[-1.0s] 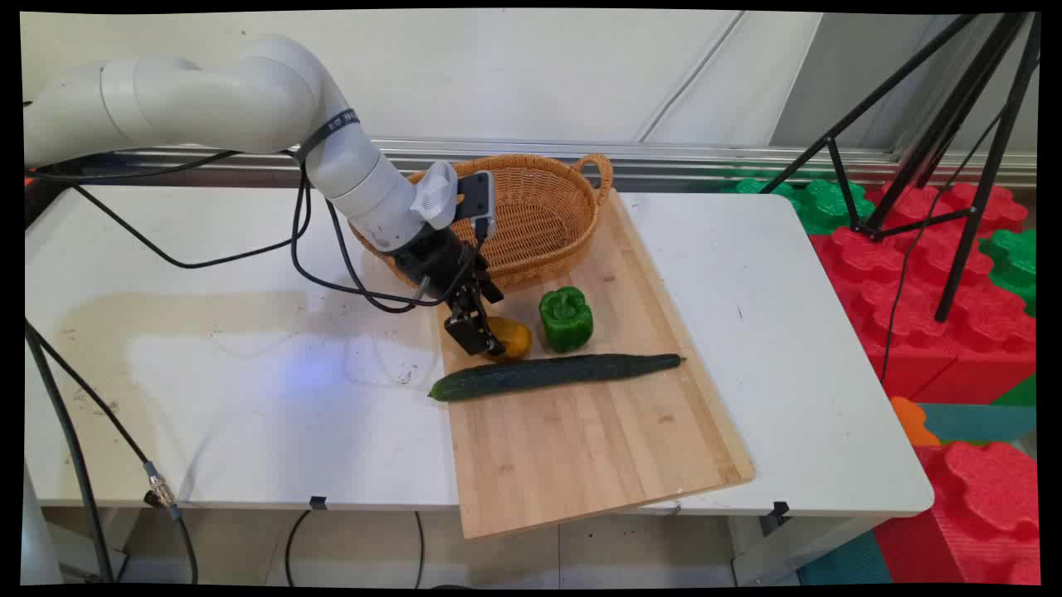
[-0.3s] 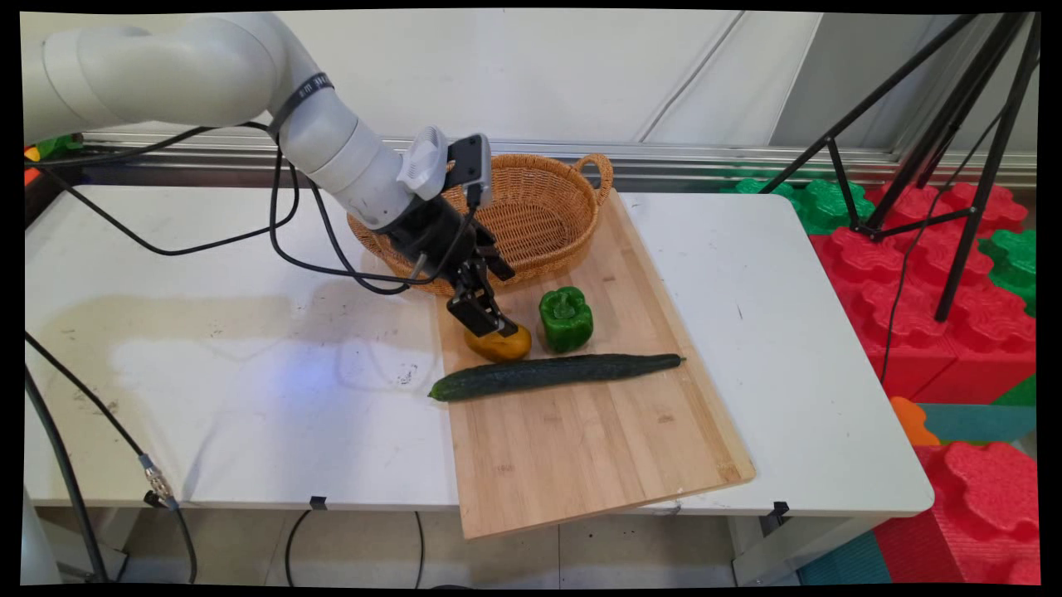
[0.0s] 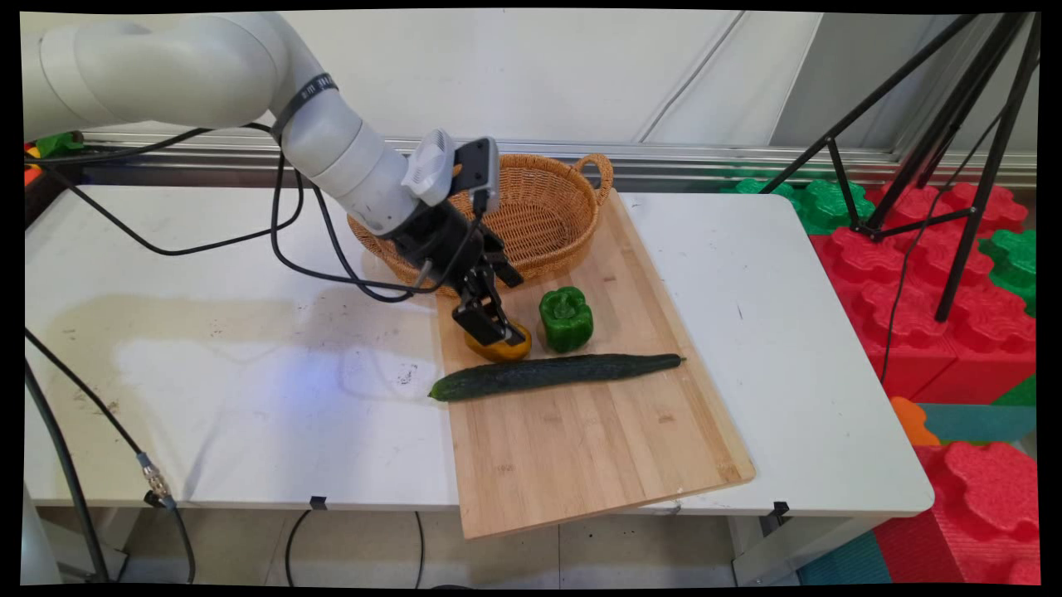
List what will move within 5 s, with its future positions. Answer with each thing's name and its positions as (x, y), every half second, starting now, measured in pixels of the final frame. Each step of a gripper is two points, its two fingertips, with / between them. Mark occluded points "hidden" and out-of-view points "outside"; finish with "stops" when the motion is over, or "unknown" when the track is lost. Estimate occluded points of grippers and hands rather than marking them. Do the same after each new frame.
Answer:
dark green cucumber: (554, 371) (554, 371) (554, 371) (555, 376) (556, 380) (552, 378) (551, 355) (541, 300) (526, 235) (519, 194) (515, 186)
black robot gripper: (519, 340)/(518, 282) (532, 370)/(536, 310) (543, 393)/(541, 333) (546, 394)/(543, 347) (548, 396)/(545, 361) (547, 393)/(544, 362) (545, 369)/(542, 341) (531, 316)/(528, 287) (514, 251)/(511, 223) (506, 212)/(503, 183) (505, 203)/(502, 175)

